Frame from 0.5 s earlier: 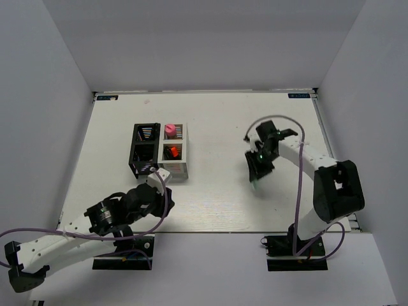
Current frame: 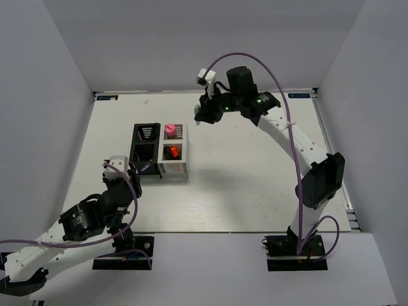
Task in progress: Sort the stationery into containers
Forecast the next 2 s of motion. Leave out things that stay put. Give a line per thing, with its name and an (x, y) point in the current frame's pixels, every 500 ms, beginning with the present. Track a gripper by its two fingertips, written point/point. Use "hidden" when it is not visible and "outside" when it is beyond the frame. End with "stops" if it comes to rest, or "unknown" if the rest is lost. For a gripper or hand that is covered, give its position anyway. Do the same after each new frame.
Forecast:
pale green eraser: (198, 115) (159, 131) (143, 139) (148, 155) (149, 157)
robot's left gripper: (127, 175)/(138, 175) (118, 178)/(130, 177) (122, 180)/(134, 180) (124, 181)/(134, 181) (131, 179)/(131, 179)
robot's right gripper: (195, 118)/(197, 114) (153, 141)/(153, 136) (143, 146)/(143, 142) (142, 146)/(142, 145) (160, 134)/(166, 115)

